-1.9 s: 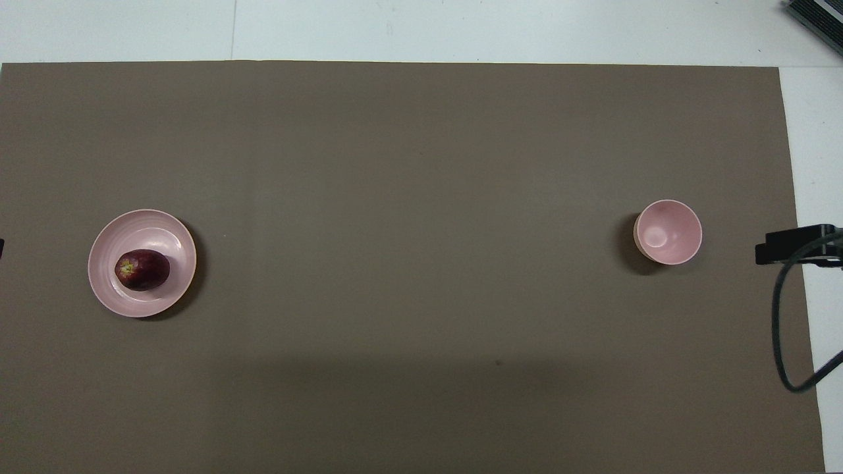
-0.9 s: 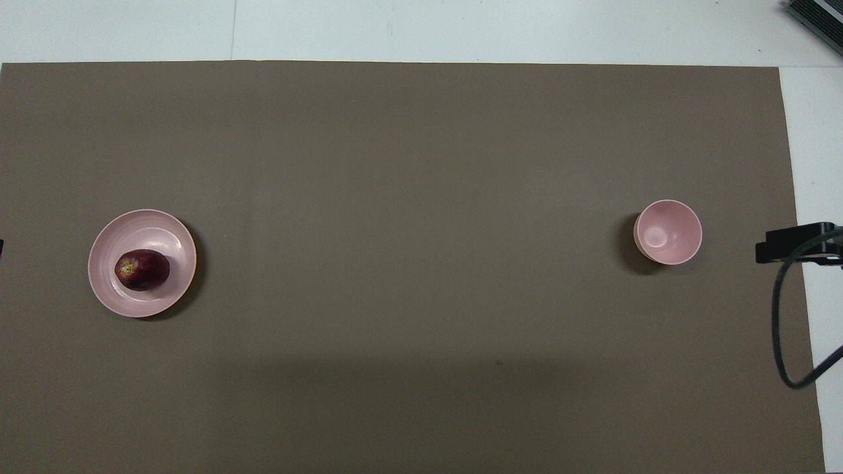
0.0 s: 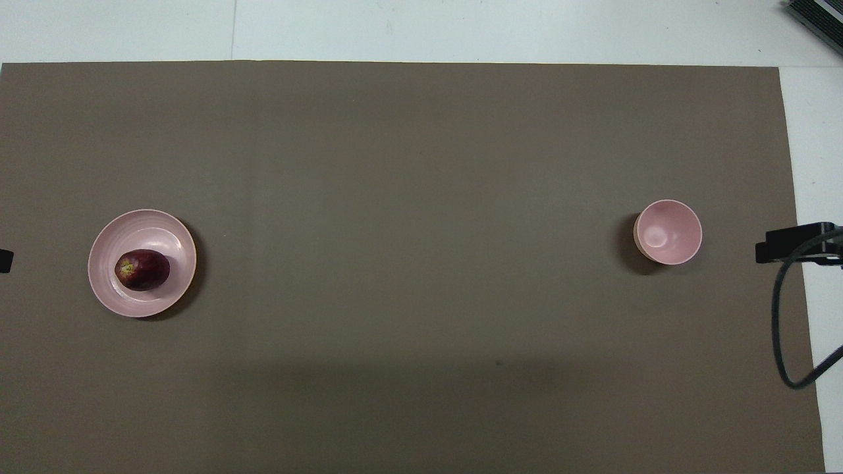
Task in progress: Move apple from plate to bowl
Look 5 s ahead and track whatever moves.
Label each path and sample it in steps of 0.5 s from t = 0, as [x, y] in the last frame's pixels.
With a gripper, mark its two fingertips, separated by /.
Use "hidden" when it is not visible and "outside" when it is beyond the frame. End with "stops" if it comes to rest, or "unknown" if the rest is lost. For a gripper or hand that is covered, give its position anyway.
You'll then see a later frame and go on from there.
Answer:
dark red apple: [142, 270] [142, 270] [142, 270] [142, 270] [142, 270] [142, 270] [149, 270] [159, 269] [189, 266] [306, 258] [340, 250]
robot's left gripper: [3, 261]/outside [47, 248]/outside [109, 251]/[47, 245] [136, 261]/[82, 254] [137, 261]/[86, 258] [152, 263]/[104, 263] [152, 271]/[115, 270] [173, 264]/[140, 268] [251, 254]/[224, 259] [326, 248]/[304, 258] [399, 228]/[377, 242]
robot's right gripper: [841, 260]/[761, 253] [841, 260]/[761, 253] [841, 260]/[761, 253] [841, 260]/[761, 253] [841, 260]/[761, 253] [841, 260]/[761, 253] [841, 260]/[761, 253] [841, 260]/[761, 253] [826, 261]/[750, 258] [742, 255]/[683, 240] [646, 250]/[601, 218]

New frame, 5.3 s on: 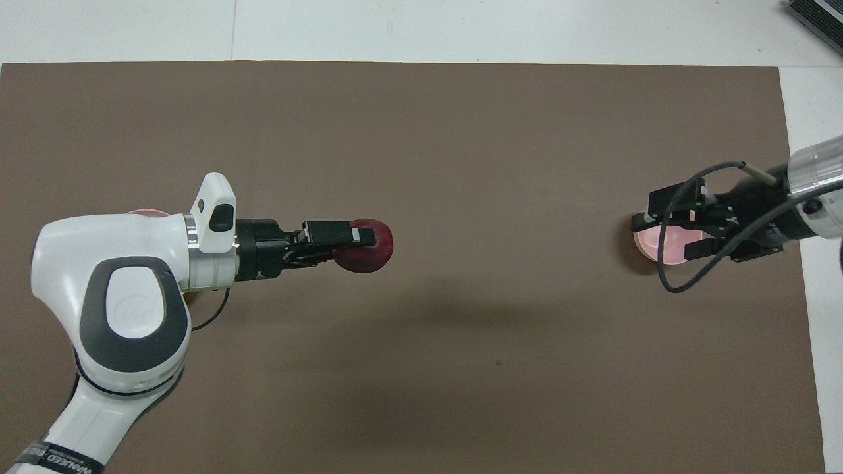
dark red apple: [362, 245] [439, 224] [443, 222] [445, 224] [448, 225] [447, 225] [447, 225] [447, 225] [469, 217] [505, 204] [565, 202]
robot's left gripper: [431, 225]/[408, 241] [447, 212]/[424, 230] [452, 210]/[427, 228] [459, 216]/[434, 233] [457, 214]/[431, 231] [456, 213]/[430, 230] [456, 212]/[430, 230] [456, 212]/[431, 230] [460, 212]/[427, 234] [436, 201]/[407, 226] [407, 199]/[376, 221]
robot's right gripper: [587, 244]/[551, 200] [546, 242]/[519, 187] [509, 247]/[483, 188] [487, 248]/[461, 189] [467, 249]/[441, 189] [456, 251]/[429, 193] [455, 250]/[430, 197] [454, 249]/[432, 201] [483, 234]/[464, 186] [557, 219]/[533, 178] [640, 213]/[605, 192]

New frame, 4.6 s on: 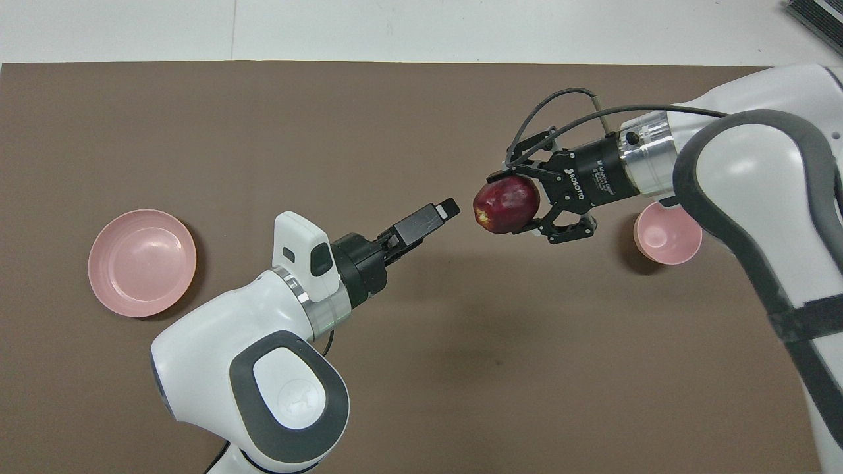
dark red apple: [507, 204] [577, 202] [633, 214] [676, 225] [675, 230] [674, 233] [671, 233] [669, 233] stops
robot's left gripper: [429, 200]/[400, 224] [404, 200]/[373, 221] [391, 208]/[356, 224] [354, 232]/[315, 237] [270, 241]/[222, 238] [155, 228]/[89, 221] [70, 246]/outside [49, 252]/outside [42, 250]/outside [39, 249]/outside [35, 244]/outside
robot's right gripper: [572, 217]/[546, 179] [654, 211]/[617, 193] [686, 201]/[647, 198] [691, 217]/[654, 221] [691, 223]/[654, 229] [689, 224]/[652, 230] [687, 224]/[651, 230] stops

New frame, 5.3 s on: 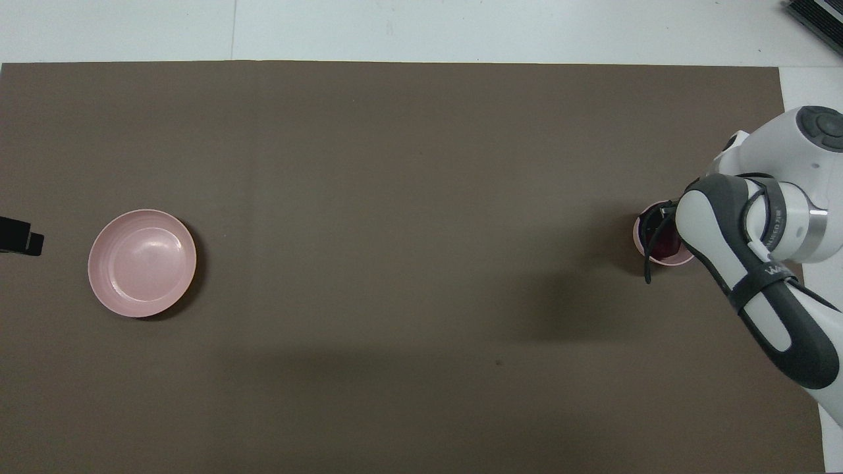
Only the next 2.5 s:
robot's right gripper: [689, 222]/[645, 229] [698, 212]/[651, 217] [688, 208]/[634, 205] [754, 220]/[687, 214] [835, 257]/[758, 253] outside/[778, 259]

